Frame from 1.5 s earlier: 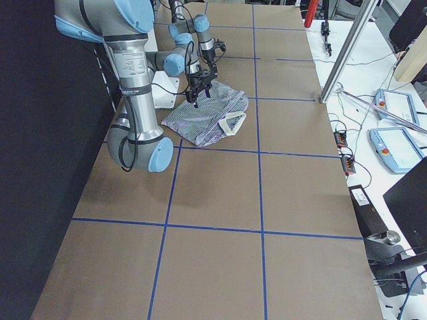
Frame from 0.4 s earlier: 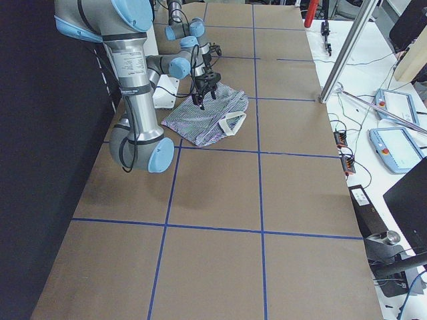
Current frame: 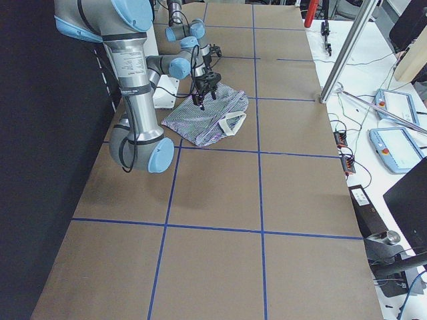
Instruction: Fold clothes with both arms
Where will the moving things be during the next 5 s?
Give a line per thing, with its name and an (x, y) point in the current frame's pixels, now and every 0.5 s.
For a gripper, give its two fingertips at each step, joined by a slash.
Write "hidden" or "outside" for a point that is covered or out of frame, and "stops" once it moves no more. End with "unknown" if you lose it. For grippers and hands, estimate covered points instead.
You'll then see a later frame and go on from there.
striped shirt with white collar: (207, 114) (210, 111) (213, 108) (217, 105) (228, 99) (239, 94) (245, 91) stops
robot's left gripper: (211, 78)/(213, 82) (212, 81)/(212, 81) (216, 75)/(216, 75) (234, 68)/(234, 68) (267, 70)/(267, 70) (282, 67)/(283, 69) (266, 58)/(267, 60) (256, 53)/(257, 54) (253, 54)/(254, 56) stops
robot's right gripper: (214, 100)/(204, 110) (214, 101)/(203, 110) (214, 101)/(203, 111) (214, 102)/(204, 111) (215, 102)/(204, 111) (215, 100)/(205, 110) (219, 92)/(211, 103) (213, 88)/(211, 98) (210, 91)/(210, 100) (209, 93)/(210, 101) (210, 100)/(212, 108)

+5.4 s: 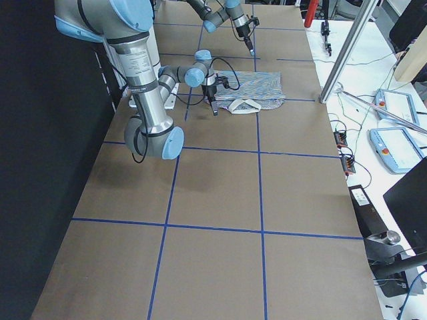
robot's left gripper: (253, 55)/(254, 56) (251, 53)/(252, 54) (248, 50)/(249, 51) (248, 50)/(249, 51) (248, 50)/(249, 51) (248, 50)/(249, 51) (248, 50)/(249, 51) (245, 47)/(246, 49) (242, 45)/(243, 46) stops
robot's right gripper: (212, 107)/(216, 115) (219, 97)/(222, 105) (220, 96)/(223, 104) (220, 94)/(223, 102) (220, 97)/(222, 104) (223, 101)/(226, 108) (226, 106)/(229, 114) (231, 97)/(234, 105) (229, 93)/(231, 101) (226, 94)/(228, 103) (228, 99)/(231, 107)

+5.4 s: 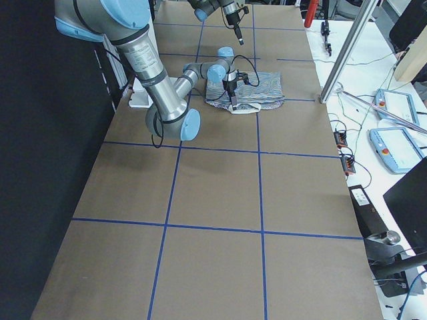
robot's left gripper: (242, 45)/(243, 46) (242, 45)/(242, 46) (242, 44)/(242, 44) (242, 44)/(242, 44) (242, 43)/(242, 44) (242, 43)/(242, 44) (242, 43)/(242, 44) (241, 43)/(241, 44) (224, 56)/(226, 56) (210, 67)/(212, 68) (206, 71)/(208, 73)
robot's right gripper: (231, 102)/(234, 110) (231, 107)/(234, 115) (223, 96)/(222, 106) (218, 93)/(211, 102) (215, 98)/(208, 104) (213, 100)/(208, 104) (210, 101)/(210, 102) stops

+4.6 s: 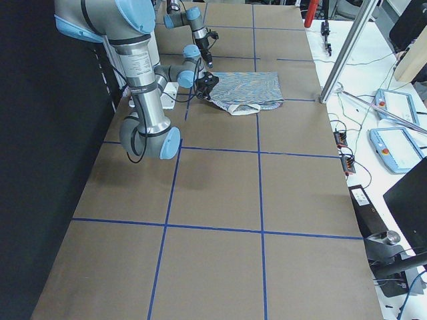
striped shirt with white collar: (244, 92) (244, 92) (244, 92) (244, 92) (243, 92) (240, 92) (236, 95) (235, 97) (239, 97) (243, 97) (244, 97)
robot's left gripper: (209, 68)/(212, 69) (206, 72)/(208, 74) (205, 73)/(207, 75) (204, 75)/(205, 76) (205, 74)/(205, 74) (202, 65)/(202, 65) (200, 57)/(200, 57) (221, 55)/(221, 55) (239, 60)/(239, 60) (263, 66)/(265, 68) (266, 65)/(267, 66)
robot's right gripper: (209, 99)/(209, 100) (209, 99)/(209, 100) (209, 99)/(209, 99) (209, 98)/(209, 99) (209, 98)/(209, 98) (204, 97)/(203, 97) (200, 84)/(199, 84) (225, 87)/(225, 88) (250, 92)/(249, 93) (275, 99)/(272, 101) (281, 91)/(273, 102)

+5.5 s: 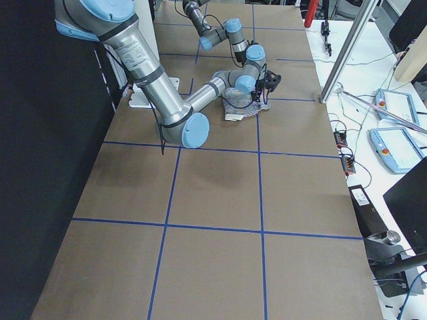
robot's left gripper: (251, 80)/(251, 80) (251, 88)/(251, 88) (270, 85)/(270, 85) (275, 71)/(275, 71) (265, 48)/(265, 48) (268, 14)/(268, 14) outside outside outside outside outside/(236, 0)
robot's right gripper: (267, 90)/(259, 101) (263, 92)/(255, 103) (260, 94)/(252, 106) (259, 97)/(251, 109) (267, 114)/(260, 127) (275, 154)/(272, 172) (260, 198)/(261, 221) (251, 199)/(254, 221) (249, 194)/(252, 215) stops

